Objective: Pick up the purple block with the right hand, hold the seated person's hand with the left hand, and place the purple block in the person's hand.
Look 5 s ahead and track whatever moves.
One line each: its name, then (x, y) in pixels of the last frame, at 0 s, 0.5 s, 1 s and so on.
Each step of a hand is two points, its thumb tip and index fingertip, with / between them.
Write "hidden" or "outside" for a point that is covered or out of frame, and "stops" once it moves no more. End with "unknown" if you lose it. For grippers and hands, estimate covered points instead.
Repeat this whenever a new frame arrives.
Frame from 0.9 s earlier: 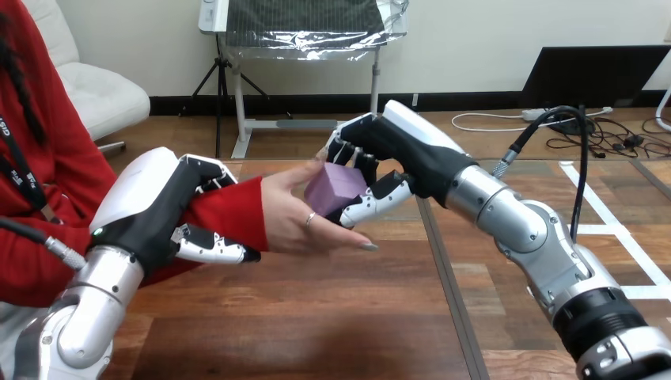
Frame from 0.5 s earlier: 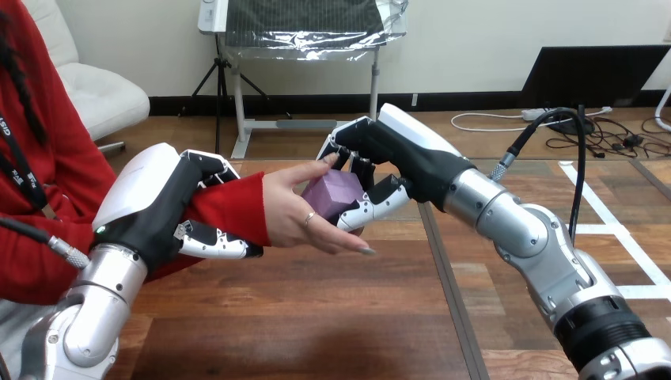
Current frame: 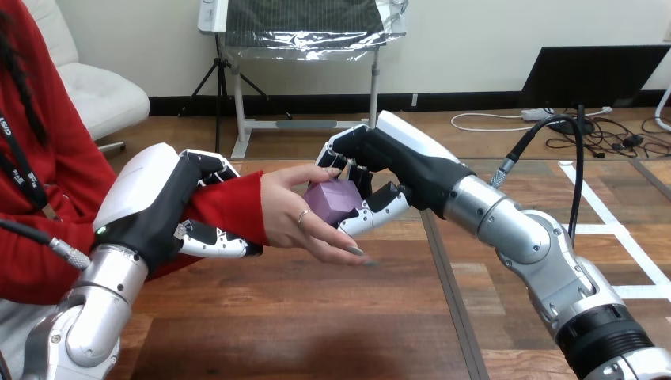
purple block: (333, 209) (333, 210) (333, 210) (333, 208) (333, 200) (334, 195) (331, 204) (323, 238) (315, 271) (296, 294) (259, 300)
left robot hand: (262, 250)/(241, 184) (262, 249)/(242, 183) (264, 250)/(246, 182) (267, 252)/(253, 177) (277, 245)/(257, 170) (289, 241)/(264, 166) (300, 247)/(268, 171) (297, 249)/(269, 181) (295, 252)/(269, 190) (290, 256)/(265, 195) (280, 265)/(253, 192)
right robot hand: (327, 233)/(320, 174) (327, 234)/(319, 176) (327, 234)/(318, 177) (324, 234)/(317, 178) (320, 220)/(321, 170) (310, 203)/(321, 166) (320, 186)/(318, 171) (333, 181)/(323, 174) (346, 176)/(328, 177) (369, 172)/(339, 176) (407, 168)/(356, 170)
person's hand: (340, 172)/(377, 263) (340, 176)/(376, 267) (339, 177)/(376, 269) (335, 180)/(374, 269) (333, 169)/(373, 255) (332, 163)/(372, 249) (329, 169)/(370, 255) (321, 204)/(360, 283) (313, 239)/(351, 310) (288, 264)/(332, 327) (237, 274)/(299, 329)

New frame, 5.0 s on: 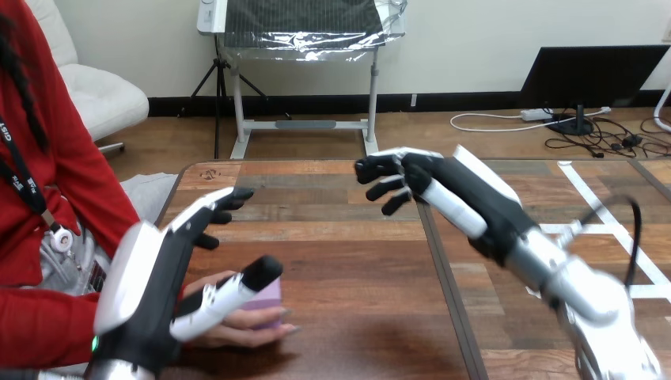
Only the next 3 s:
left robot hand: (280, 265)/(253, 192) (256, 288)/(234, 222) (213, 295)/(230, 242) (207, 309)/(239, 253) (193, 300)/(232, 252) (188, 293)/(231, 247) (190, 286)/(238, 241)
right robot hand: (407, 168)/(356, 170) (424, 199)/(368, 186) (450, 238)/(365, 214) (455, 255)/(370, 230) (462, 260)/(379, 236) stops
person's hand: (237, 274)/(299, 329) (252, 274)/(295, 326) stops

